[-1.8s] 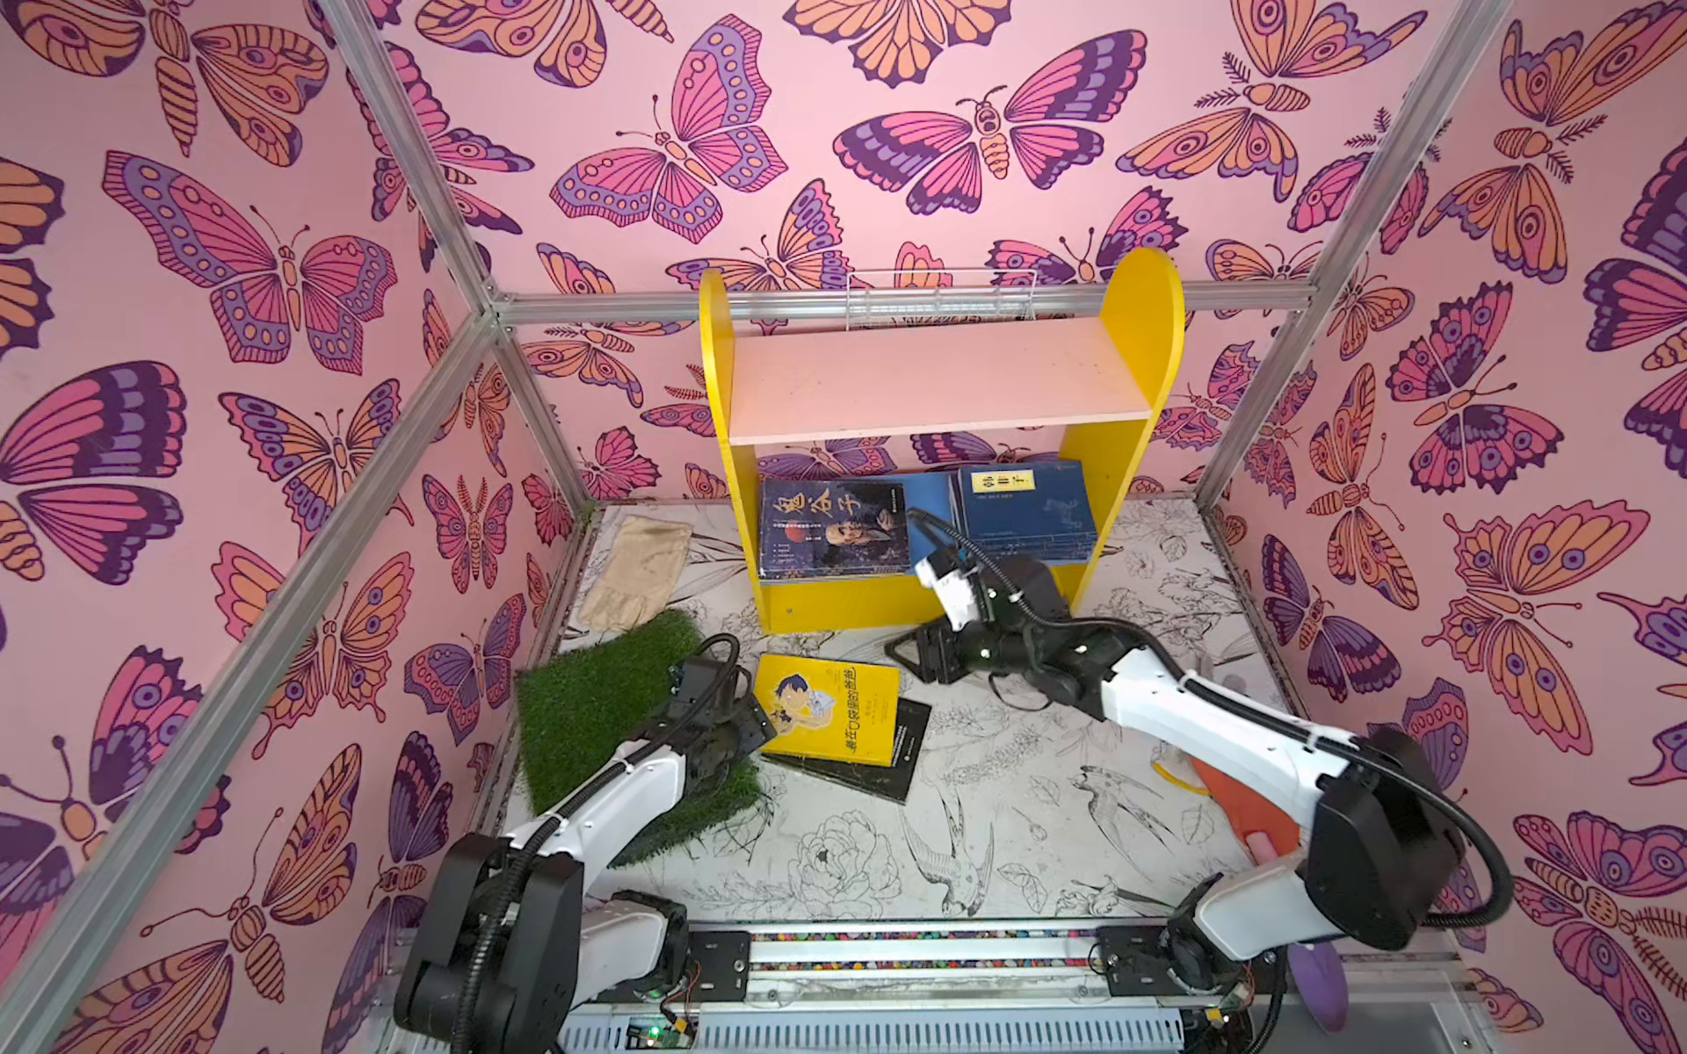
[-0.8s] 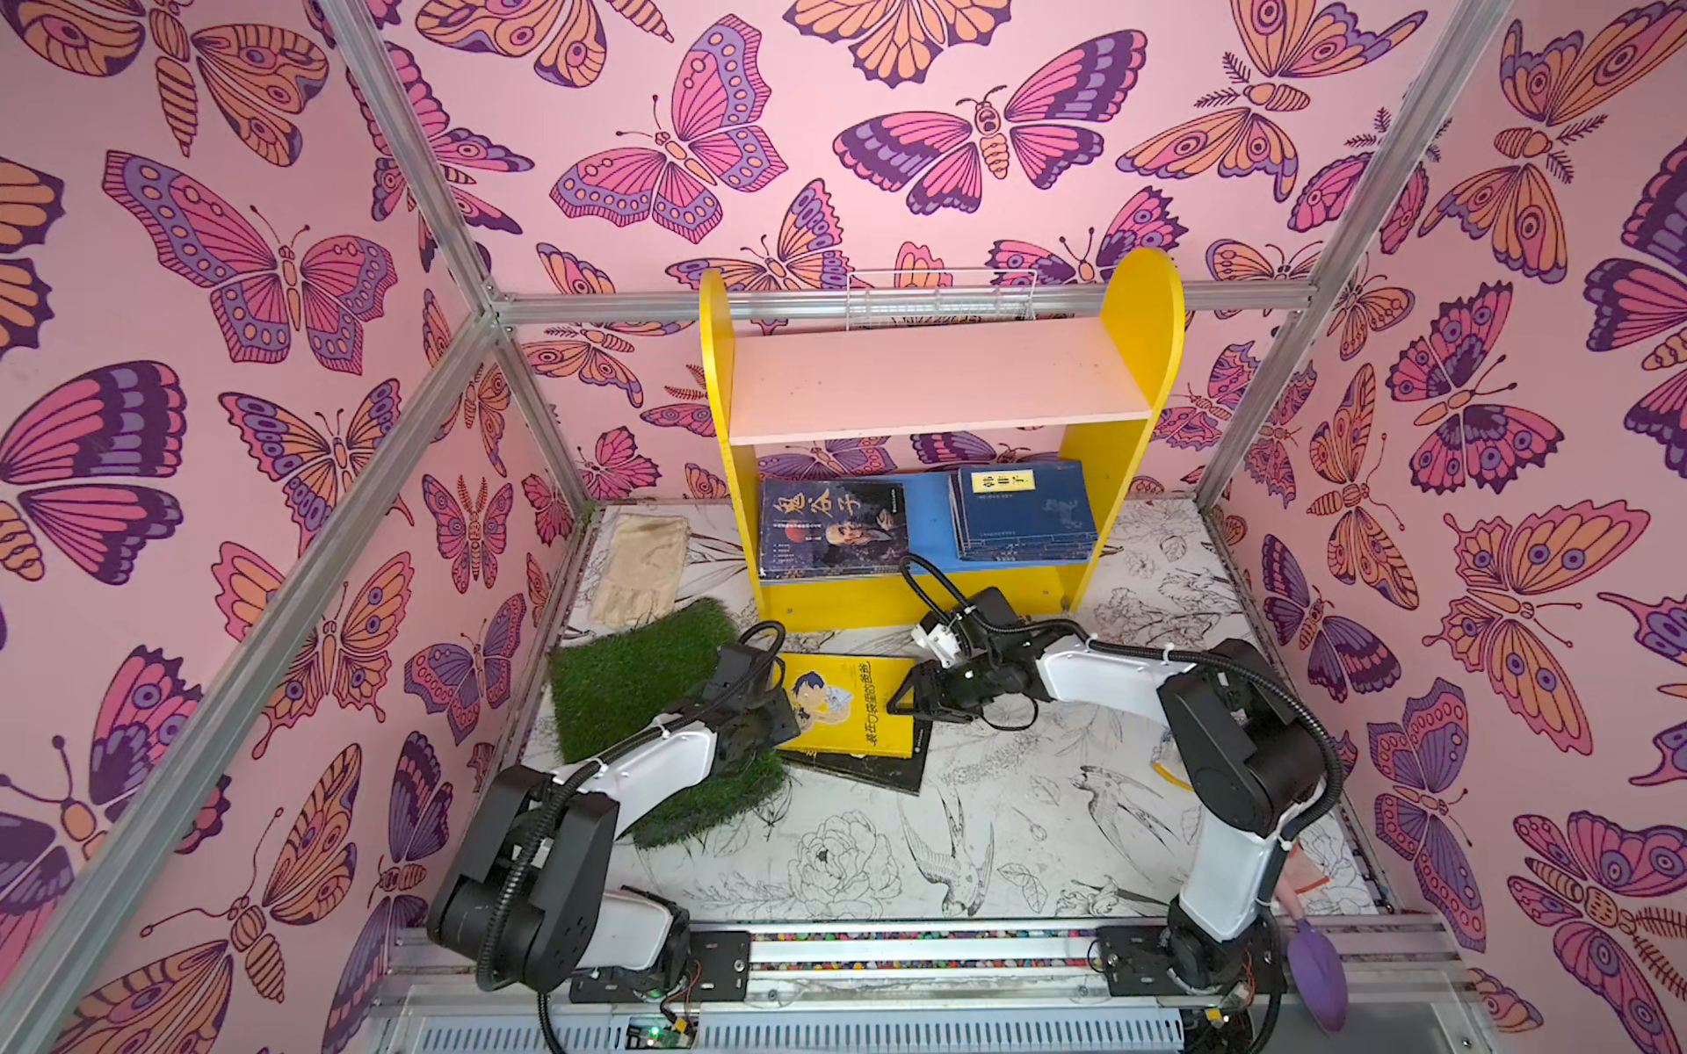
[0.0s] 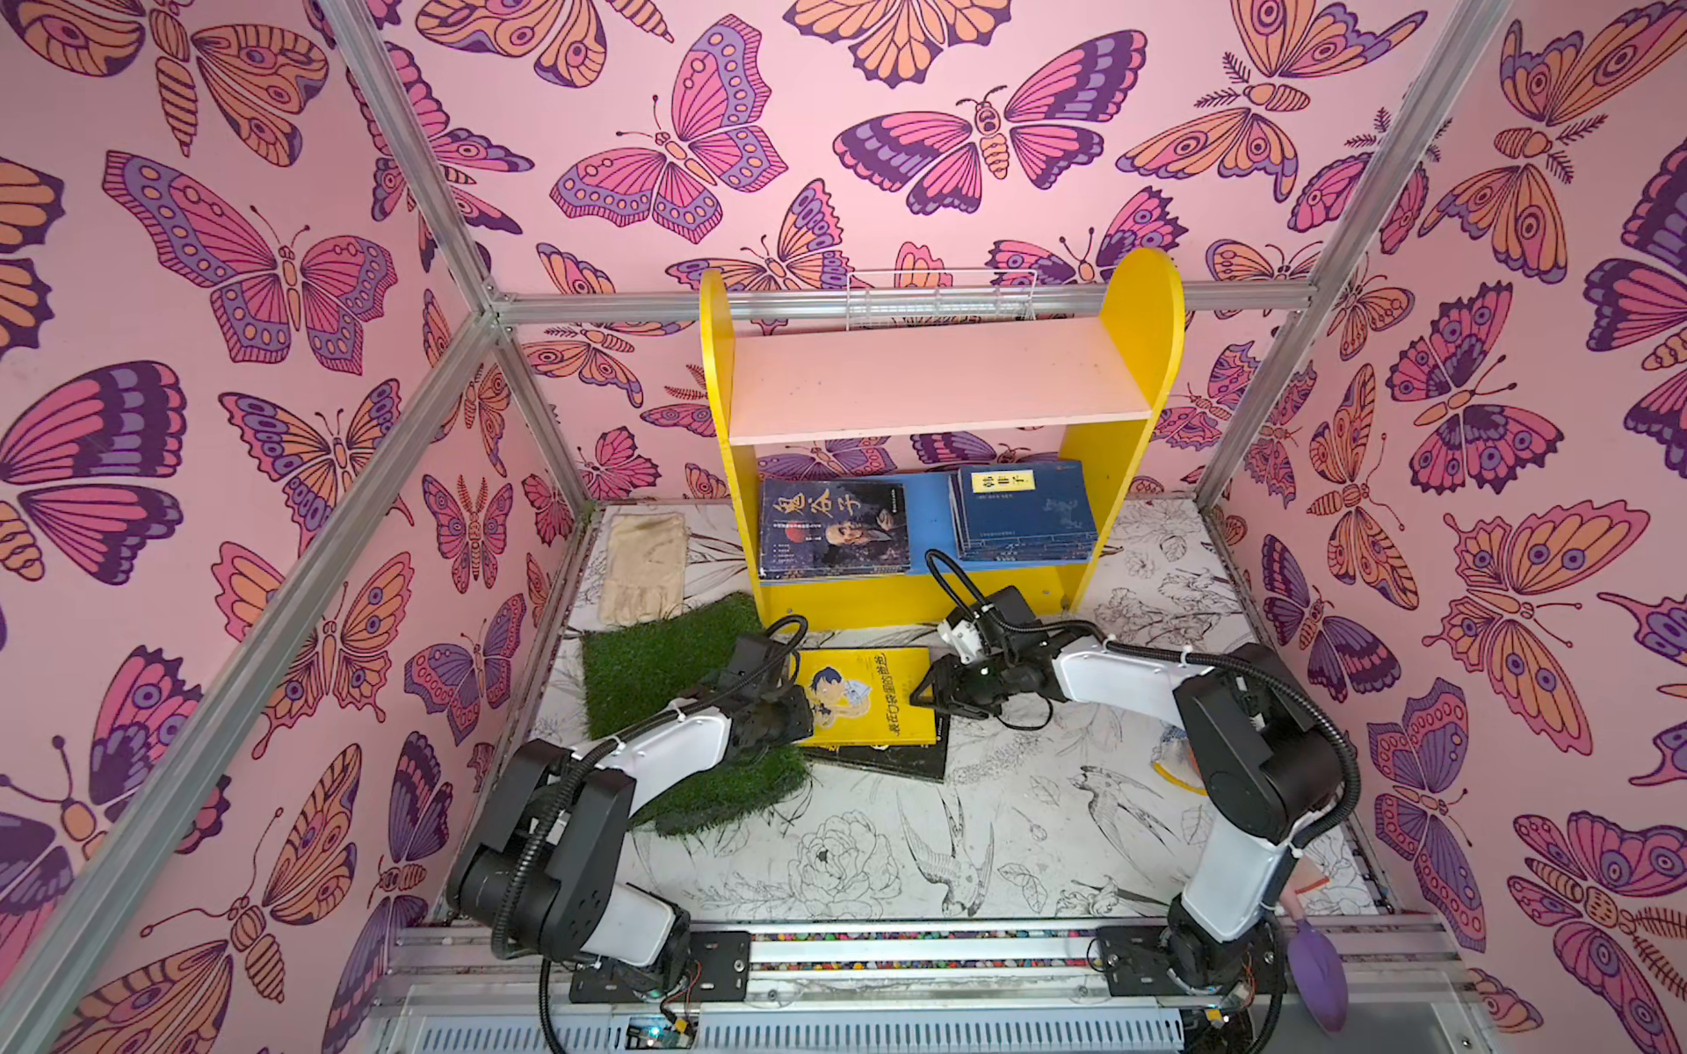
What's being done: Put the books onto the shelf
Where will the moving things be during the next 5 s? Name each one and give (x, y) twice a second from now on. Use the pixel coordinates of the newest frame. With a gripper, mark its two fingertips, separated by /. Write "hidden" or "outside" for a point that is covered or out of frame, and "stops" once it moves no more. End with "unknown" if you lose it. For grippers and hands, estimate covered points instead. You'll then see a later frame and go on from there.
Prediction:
yellow book: (865, 698) (871, 677) (877, 656) (881, 639) (883, 639) (885, 659) (885, 656) (879, 622) (877, 611) (873, 597) (862, 568)
robot's left gripper: (790, 726)/(814, 718) (788, 723)/(812, 716) (741, 678)/(786, 658) (779, 700)/(814, 676) (812, 685)/(831, 669) (819, 674)/(823, 671) (815, 670)/(819, 670) (806, 640)/(809, 640) (801, 634)/(805, 634) (792, 637)/(806, 635) (733, 690)/(757, 668)
robot's right gripper: (910, 701)/(931, 708) (911, 684)/(911, 685) (926, 675)/(927, 676) (951, 649)/(951, 650) (941, 649)/(942, 650) (959, 658)/(972, 672) (973, 685)/(980, 697) (959, 680)/(962, 689) (944, 662)/(944, 667) (945, 650)/(946, 652) (924, 581)/(925, 583)

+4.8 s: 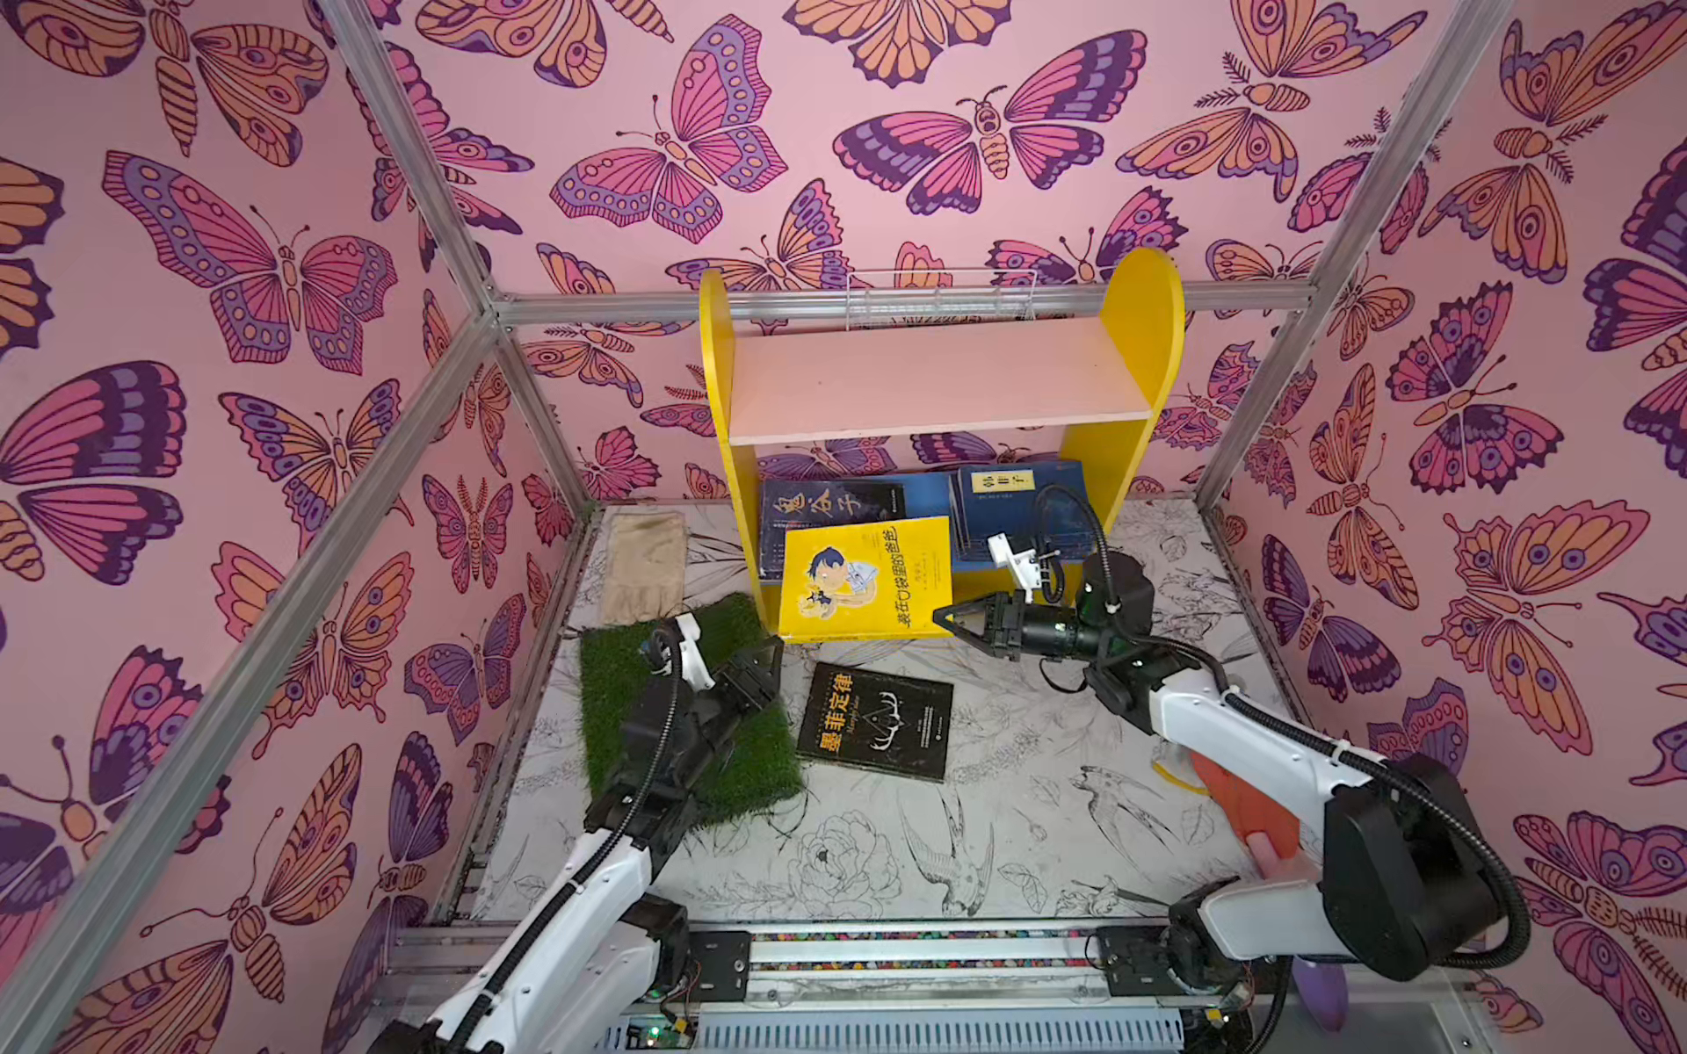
yellow book: (867, 580) (853, 551) (839, 523) stops
black book with antlers: (875, 719) (875, 719) (875, 719) (875, 719) (875, 719) (875, 719) (875, 719) (875, 719) (875, 719) (870, 692) (899, 674)
robot's left gripper: (756, 655)/(778, 640) (728, 710)/(753, 685) (727, 710)/(752, 685) (727, 711)/(752, 685) (727, 713)/(753, 687) (730, 718)/(757, 692) (747, 714)/(780, 691) (789, 722)/(827, 710) (800, 731)/(838, 723) (810, 724)/(845, 719) (811, 681)/(844, 667)
robot's right gripper: (936, 616)/(936, 618) (904, 553)/(905, 555) (893, 537)/(895, 540) (891, 533)/(908, 541) (883, 539)/(910, 543) (871, 541)/(903, 542) (908, 544)/(953, 538) (935, 727)/(971, 720) (913, 734)/(948, 734) (905, 698)/(924, 702) (945, 681)/(949, 683)

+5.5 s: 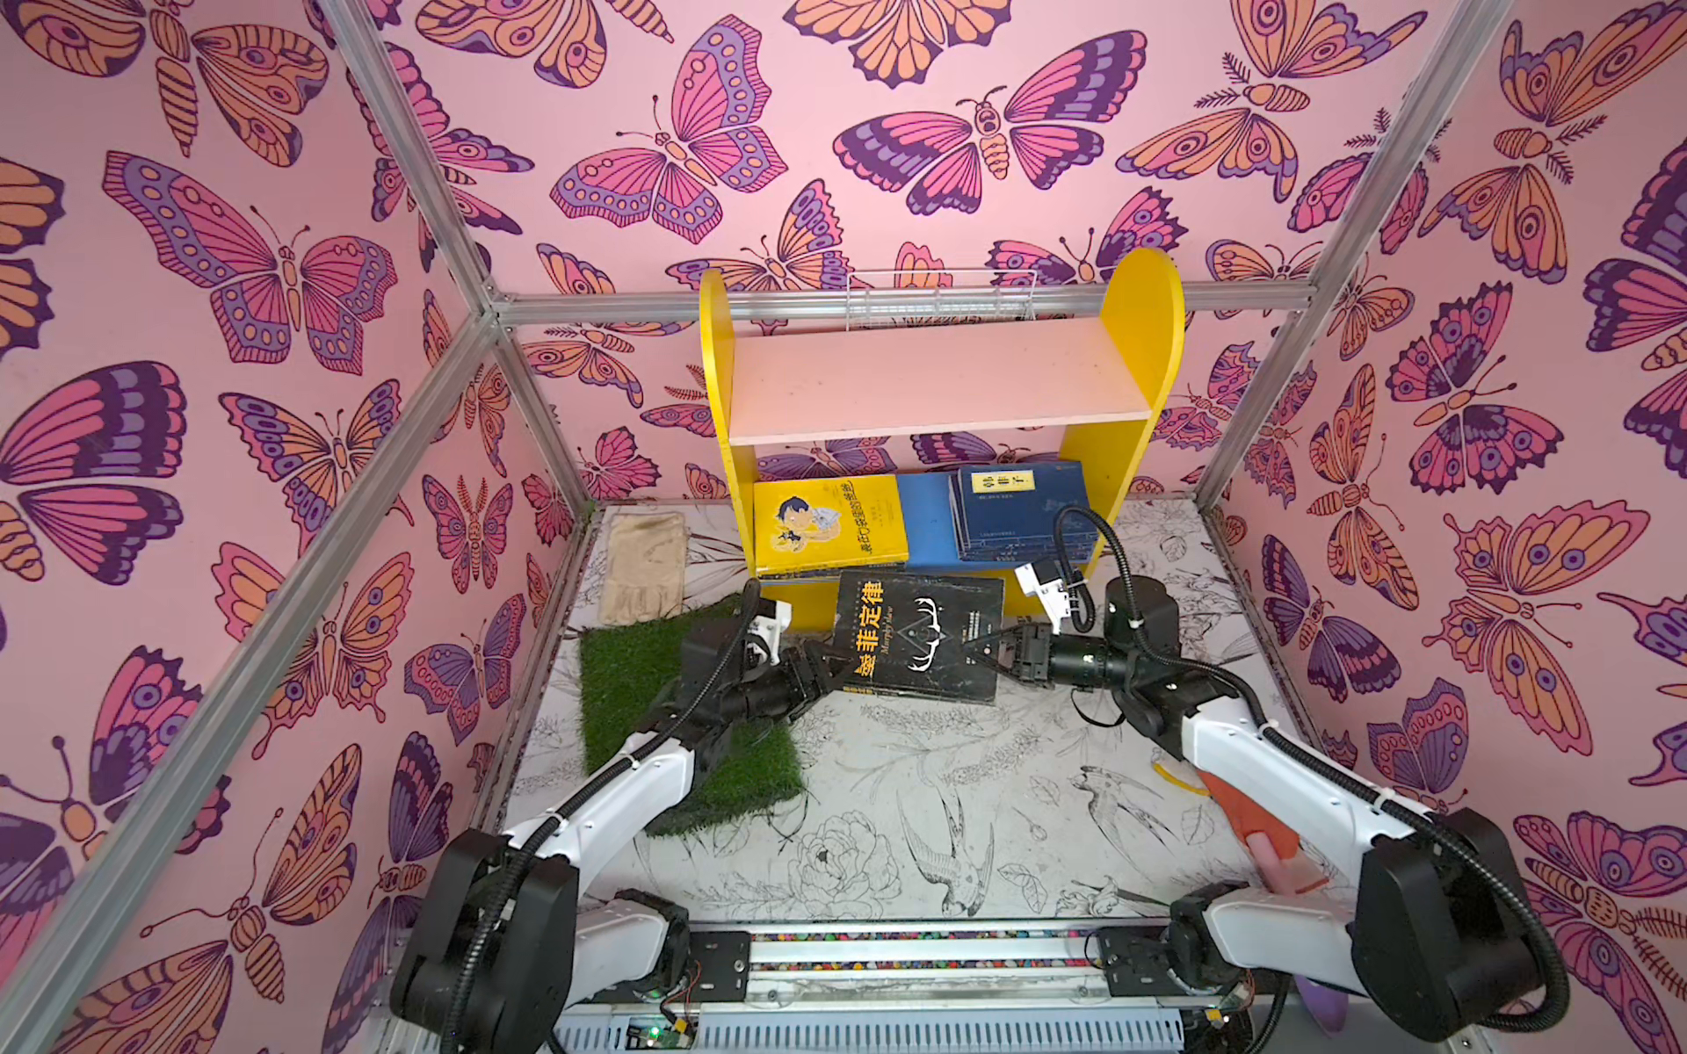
black book with antlers: (915, 635) (920, 632) (911, 618) (902, 604) (888, 583) (867, 564) (856, 506) (839, 491) (829, 504) stops
robot's left gripper: (836, 679)/(860, 660) (851, 647)/(854, 644) (841, 643)/(844, 643) (830, 629)/(833, 629) (821, 620)/(824, 620) (818, 620)/(829, 618) (763, 626)/(785, 614) (725, 691)/(751, 671) (731, 698)/(758, 678) stops
robot's right gripper: (965, 648)/(967, 649) (977, 645)/(988, 653) (995, 667)/(1006, 674) (979, 664)/(982, 669) (971, 639)/(971, 641) (945, 606)/(946, 608) (931, 539)/(932, 541) (908, 521)/(909, 524) (897, 532)/(898, 534) (883, 531)/(897, 536) (884, 532)/(917, 531)

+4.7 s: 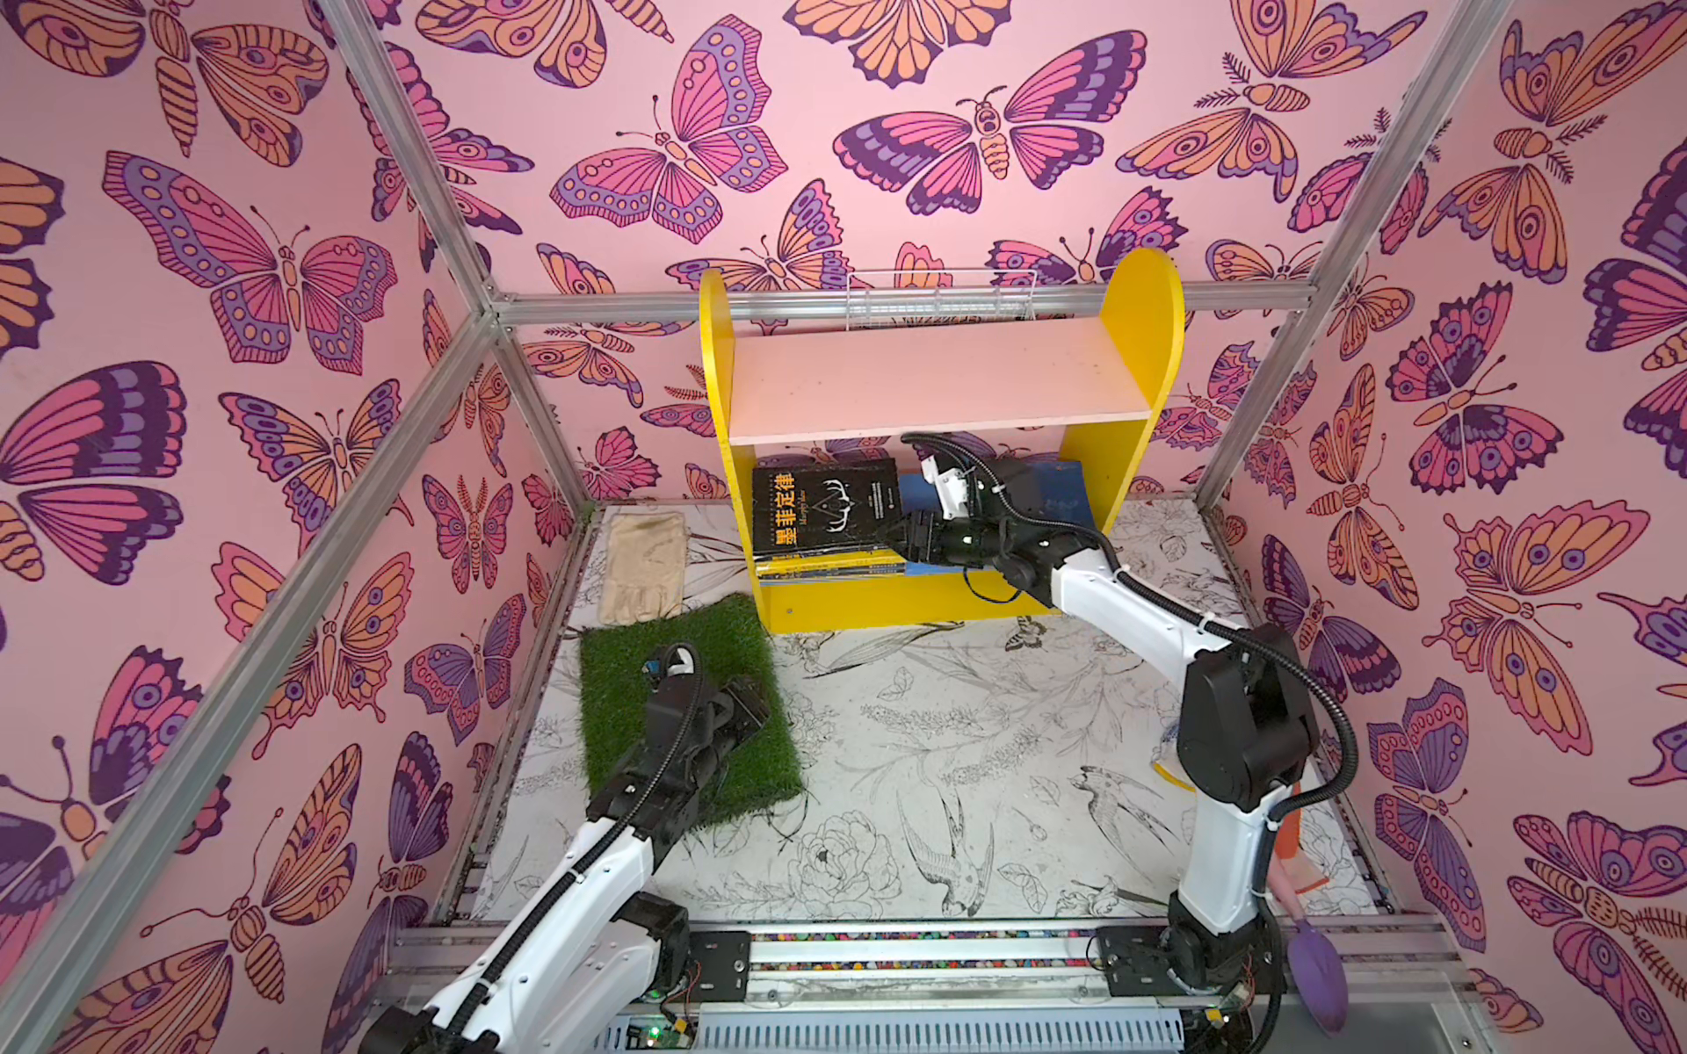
robot's left gripper: (734, 700)/(760, 679) (732, 696)/(759, 675) (654, 694)/(704, 667) (609, 685)/(674, 664) (642, 659)/(707, 650) (643, 653)/(707, 643) (644, 651)/(708, 641) (663, 648)/(693, 644) (646, 650)/(710, 641) (646, 650)/(710, 641) (678, 646)/(679, 645)
robot's right gripper: (879, 532)/(901, 535) (893, 526)/(929, 522) (1059, 582)/(1116, 585) (1115, 655)/(1184, 668) (1105, 642)/(1172, 649) stops

